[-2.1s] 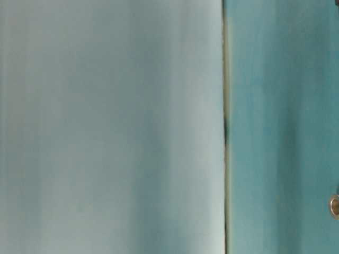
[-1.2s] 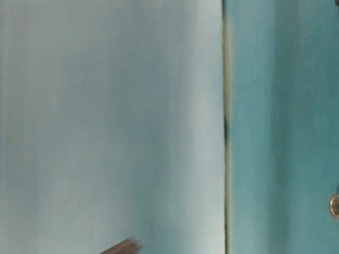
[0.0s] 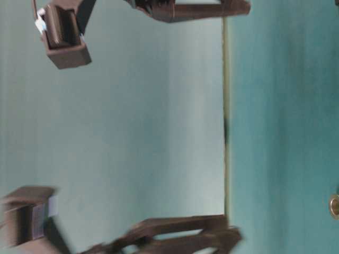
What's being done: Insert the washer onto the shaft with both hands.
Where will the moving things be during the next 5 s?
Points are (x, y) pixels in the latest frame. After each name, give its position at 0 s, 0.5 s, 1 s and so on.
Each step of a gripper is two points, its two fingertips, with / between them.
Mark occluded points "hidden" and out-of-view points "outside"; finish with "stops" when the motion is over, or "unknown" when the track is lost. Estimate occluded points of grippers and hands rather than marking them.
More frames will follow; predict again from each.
left gripper: (226, 219)/(242, 234) (280, 208)/(311, 224) (307, 203)/(338, 218) (319, 201)/(338, 215) (327, 199)/(338, 213) (328, 199)/(338, 213) (328, 199)/(338, 214) (328, 200)/(338, 214) (332, 201)/(338, 212) (337, 202)/(338, 209) (337, 203)/(338, 209)
right gripper: (250, 7)/(265, 0) (276, 11)/(294, 0) (302, 12)/(329, 0) (315, 8)/(334, 0) (325, 6)/(338, 0) (328, 7)/(338, 0) (332, 8)/(338, 0) (333, 8)/(338, 0) (334, 9)/(338, 0) (335, 7)/(338, 0) (338, 2)/(338, 0)

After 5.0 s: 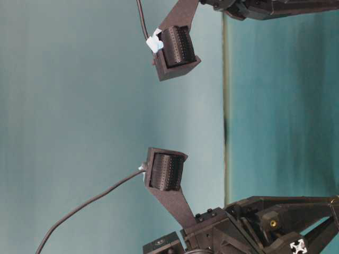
silver metal washer: (336, 207) (336, 207) (336, 207) (336, 207) (336, 207) (300, 197) (248, 187) (213, 181) (227, 165) (226, 158) (230, 154)
threaded steel shaft: hidden hidden (338, 13) (338, 13) (338, 13) (315, 26) (290, 34) (279, 35) (282, 41) (281, 47) (286, 50)
left gripper: (337, 203)/(338, 209) (337, 203)/(338, 209) (337, 203)/(338, 209) (337, 204)/(338, 209) (337, 204)/(338, 210) (301, 195)/(306, 201) (249, 187)/(254, 190) (215, 181)/(219, 182) (228, 164)/(234, 165) (227, 156)/(232, 157) (231, 153)/(236, 153)
right gripper: (338, 2)/(338, 0) (338, 2)/(338, 0) (338, 3)/(338, 0) (338, 4)/(338, 0) (338, 5)/(338, 0) (320, 16)/(325, 12) (300, 25)/(308, 21) (293, 27)/(299, 23) (296, 33)/(302, 31) (295, 40)/(301, 38) (301, 43)/(308, 40)

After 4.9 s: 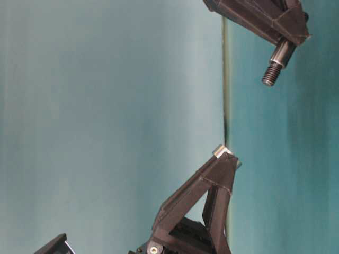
silver metal washer: (227, 157) (237, 145) (243, 132) (248, 118) (253, 105) (256, 102) (259, 94) (262, 90) (266, 87) (269, 84) (273, 83)
threaded steel shaft: (286, 49) (287, 52) (284, 61) (281, 69) (278, 72) (275, 75) (276, 75) (278, 74) (273, 79) (270, 82) (273, 80)
left gripper: (228, 156)/(233, 156) (239, 144)/(244, 144) (244, 130)/(249, 129) (249, 116)/(255, 114) (254, 102)/(260, 100) (257, 100)/(263, 98) (260, 92)/(265, 89) (262, 88)/(268, 86) (267, 84)/(273, 81) (271, 80)/(277, 77) (274, 77)/(280, 74)
right gripper: (300, 42)/(307, 40) (301, 46)/(309, 44) (298, 55)/(306, 53) (295, 63)/(303, 62) (292, 66)/(299, 66) (288, 69)/(296, 69) (289, 70)/(296, 70) (291, 69)/(298, 69) (286, 73)/(293, 73) (283, 75)/(290, 75) (285, 72)/(293, 73)

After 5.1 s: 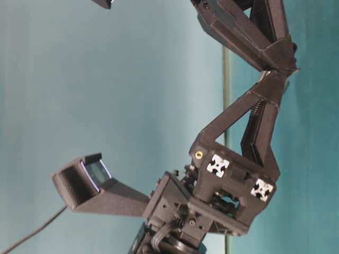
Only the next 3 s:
left gripper: (275, 77)/(281, 73) (277, 80)/(278, 69) (233, 86)/(234, 70) (217, 157)/(224, 157) (196, 210)/(201, 208) (179, 253)/(183, 249) (180, 253)/(184, 250)

